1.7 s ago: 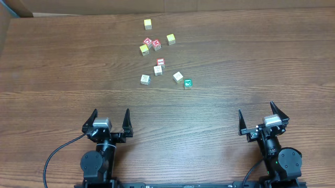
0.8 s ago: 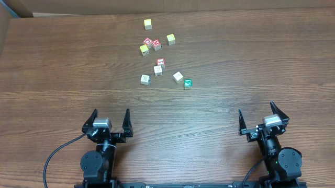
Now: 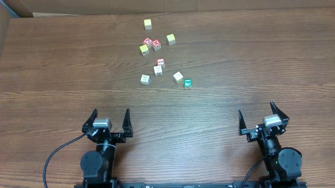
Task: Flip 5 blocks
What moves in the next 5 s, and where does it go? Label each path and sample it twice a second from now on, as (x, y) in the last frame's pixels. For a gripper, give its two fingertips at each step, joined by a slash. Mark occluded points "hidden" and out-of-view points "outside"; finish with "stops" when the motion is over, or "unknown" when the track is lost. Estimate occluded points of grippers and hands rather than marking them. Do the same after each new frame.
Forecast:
robot's left gripper: (98, 110)/(125, 110) (98, 110)/(125, 110) (98, 110)/(125, 110) (98, 110)/(125, 110) (106, 109)/(132, 111) (103, 112)/(132, 120) (99, 114)/(132, 130) (99, 93)/(132, 105) (110, 86)/(137, 86) (126, 90)/(127, 90) (122, 94)/(122, 94)
robot's right gripper: (240, 110)/(269, 102) (240, 110)/(269, 102) (240, 110)/(269, 102) (238, 109)/(267, 101) (236, 112)/(262, 102) (250, 128)/(281, 112) (268, 151)/(303, 131) (273, 125)/(308, 106) (252, 78)/(284, 72) (240, 68)/(246, 68) (237, 66)/(237, 66)

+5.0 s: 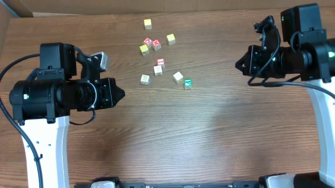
green letter block: (188, 84) (188, 84) (188, 84) (188, 84) (188, 84) hidden hidden hidden hidden hidden (193, 130)
robot's left gripper: (122, 94)/(122, 94) (119, 98)/(119, 98) (105, 101)/(132, 96) (104, 98)/(132, 93) stops
robot's right gripper: (237, 66)/(237, 66) (228, 65)/(234, 66) (193, 67)/(217, 70) (189, 70)/(213, 72) (184, 70)/(205, 72) (181, 83)/(192, 83) (186, 85)/(192, 85) (191, 86)/(197, 86) (181, 105)/(187, 106) (181, 118)/(187, 118) (173, 117)/(194, 119)

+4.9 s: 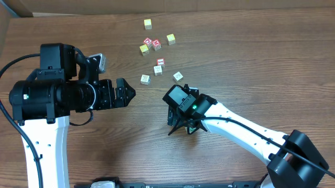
green letter block: (192, 129) (197, 133) hidden hidden hidden hidden hidden hidden hidden hidden (181, 131)
robot's right gripper: (173, 117)/(194, 119) (181, 120)/(202, 122) (189, 131)/(203, 133) (183, 126)/(195, 128) (186, 131)/(196, 132) (184, 133)/(194, 134) (182, 131)/(192, 133) (182, 131)/(192, 132) (178, 126)/(184, 126) (176, 123)/(187, 124) (174, 126)/(183, 127)

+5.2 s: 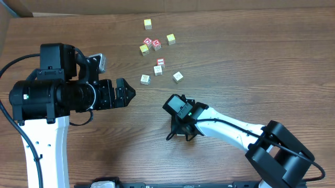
robot's right gripper: (177, 127)/(186, 128) (178, 126)/(190, 127) (178, 128)/(185, 129) (176, 116)/(183, 116) (176, 115)/(183, 116) (172, 116)/(188, 116) (174, 118)/(183, 118) (175, 117)/(184, 117) (175, 118)/(184, 117) (176, 117)/(185, 116) (173, 118)/(189, 115)

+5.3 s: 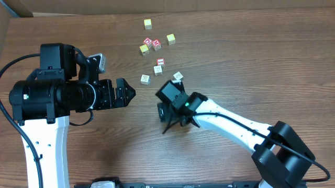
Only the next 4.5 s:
white wooden block: (178, 77) (178, 77) hidden hidden hidden (156, 129) (145, 148) (145, 148) hidden hidden
robot's right gripper: (163, 110)/(183, 106) (178, 59)/(201, 59) (170, 78)/(189, 75) (178, 77)/(184, 76) (164, 92)/(171, 91) (152, 112)/(172, 108) (155, 120)/(164, 118) (142, 145)/(157, 139) (138, 152)/(152, 142) (140, 149)/(150, 143)

